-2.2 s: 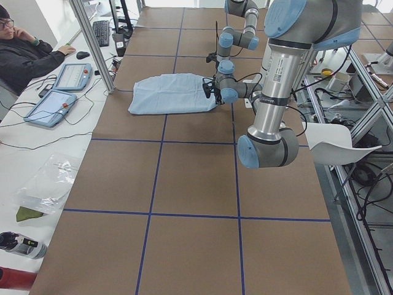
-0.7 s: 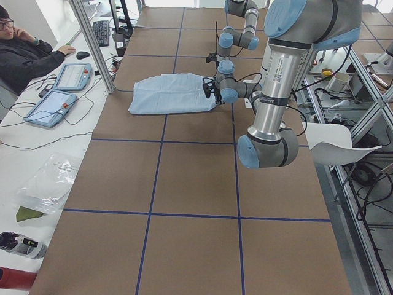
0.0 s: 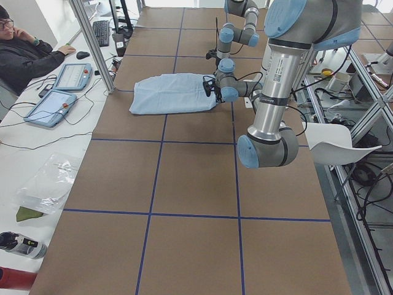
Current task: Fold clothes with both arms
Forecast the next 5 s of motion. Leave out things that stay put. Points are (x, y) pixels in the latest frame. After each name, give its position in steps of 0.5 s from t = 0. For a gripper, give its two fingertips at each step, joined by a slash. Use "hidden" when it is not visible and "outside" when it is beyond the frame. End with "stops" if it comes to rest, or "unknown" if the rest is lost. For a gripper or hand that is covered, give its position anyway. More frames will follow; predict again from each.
light blue garment: (174, 94) (177, 93) (185, 91) (196, 90) (204, 90) (202, 92) (200, 95) (198, 94) stops
robot's left gripper: (217, 102)/(217, 102) (219, 94)/(219, 94) (227, 85)/(227, 85) (241, 74)/(241, 74) (246, 68)/(246, 68) (231, 76)/(231, 76) (212, 82)/(212, 82) (196, 87)/(196, 87) (192, 93)/(192, 93) (187, 97)/(187, 97) (185, 97)/(185, 97)
robot's right gripper: (218, 82)/(218, 82) (219, 76)/(219, 76) (225, 68)/(225, 68) (237, 61)/(237, 61) (235, 56)/(235, 56) (221, 59)/(221, 59) (209, 62)/(209, 62) (196, 67)/(196, 67) (186, 75)/(186, 75) (183, 76)/(183, 76) (181, 78)/(181, 78)

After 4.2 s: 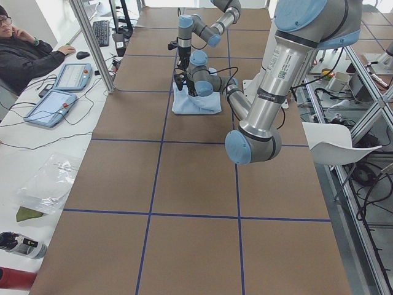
robot's left gripper: (190, 95)/(190, 95) (186, 97)/(186, 97) (184, 97)/(184, 97) (183, 101)/(181, 95) (181, 104)/(176, 91) (174, 112)/(172, 98) (160, 141)/(163, 126) (151, 176)/(159, 159) (156, 215)/(165, 194) (163, 225)/(171, 203) (161, 225)/(167, 202)
robot's right gripper: (184, 75)/(184, 75) (182, 76)/(182, 76) (181, 78)/(181, 78) (176, 79)/(181, 76) (171, 72)/(178, 67) (171, 49)/(174, 43) (174, 25)/(174, 19) (183, 11)/(182, 6) (192, 8)/(190, 3) (198, 5)/(197, 0) (200, 5)/(199, 1)

